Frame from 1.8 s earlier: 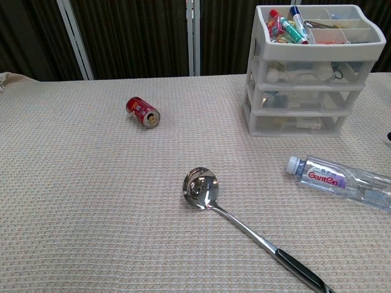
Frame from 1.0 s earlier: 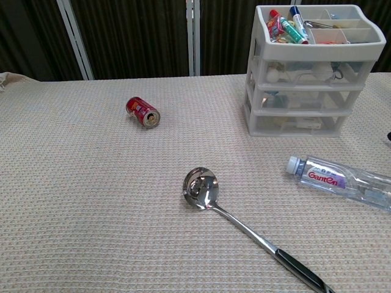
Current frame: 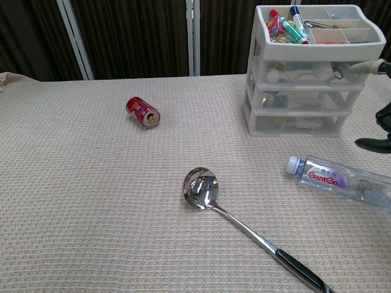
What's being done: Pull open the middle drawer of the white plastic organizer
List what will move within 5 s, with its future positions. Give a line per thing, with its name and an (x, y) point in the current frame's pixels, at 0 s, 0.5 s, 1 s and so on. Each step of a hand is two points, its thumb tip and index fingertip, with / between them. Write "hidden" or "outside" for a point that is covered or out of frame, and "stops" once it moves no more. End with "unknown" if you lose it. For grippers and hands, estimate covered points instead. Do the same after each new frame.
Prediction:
white plastic organizer: (309, 71) (309, 71) (309, 71) (309, 71) (308, 71) (307, 71) (307, 72) (307, 72) (307, 74) (305, 80) (305, 80)
clear plastic drawer: (310, 68) (310, 68) (310, 68) (310, 68) (310, 68) (309, 69) (310, 71) (312, 75) (314, 81) (313, 95) (313, 95)
small white object with black loop: (324, 71) (324, 71) (324, 71) (324, 71) (323, 71) (322, 72) (322, 73) (325, 77) (327, 82) (323, 96) (323, 96)
white ball: (272, 76) (272, 76) (272, 76) (272, 76) (271, 76) (269, 76) (267, 77) (267, 82) (266, 88) (259, 101) (262, 98)
five-fingered robot hand: (356, 142)/(348, 70) (303, 133)/(306, 89) (292, 112)/(303, 82) (286, 101)/(300, 79) (286, 96)/(296, 78) (285, 93)/(293, 80) (287, 93)/(293, 82) (291, 100)/(294, 87) (294, 111)/(294, 94) (296, 130)/(288, 110) (309, 128)/(304, 92)

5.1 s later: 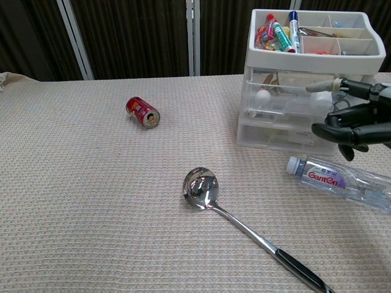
clear plastic drawer: (313, 95) (313, 95) (313, 95) (314, 96) (316, 101) (318, 113) (319, 118) stops
small white object with black loop: (323, 96) (323, 96) (323, 96) (324, 96) (327, 101) (332, 111) (334, 117) stops
white ball: (263, 97) (260, 100) (260, 100) (265, 101) (265, 105) (265, 121) (266, 126) (266, 124) (281, 126) stops
five-fingered robot hand: (312, 128)/(307, 89) (322, 129)/(313, 78) (327, 128)/(318, 82) (331, 121)/(322, 97) (337, 123)/(328, 108) (345, 139)/(335, 119) (349, 157)/(337, 123) (345, 162)/(327, 92) (341, 102)/(328, 39) (338, 96)/(326, 62) (347, 107)/(335, 78)

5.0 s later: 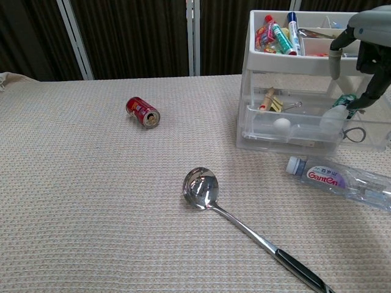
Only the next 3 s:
small white object with black loop: (334, 119) (334, 121) (329, 119) (321, 110) (334, 78) hidden hidden
five-fingered robot hand: (347, 107)/(335, 78) (346, 117)/(334, 92) (337, 117)/(333, 103) (326, 112)/(331, 101) (338, 83)/(346, 69) outside outside

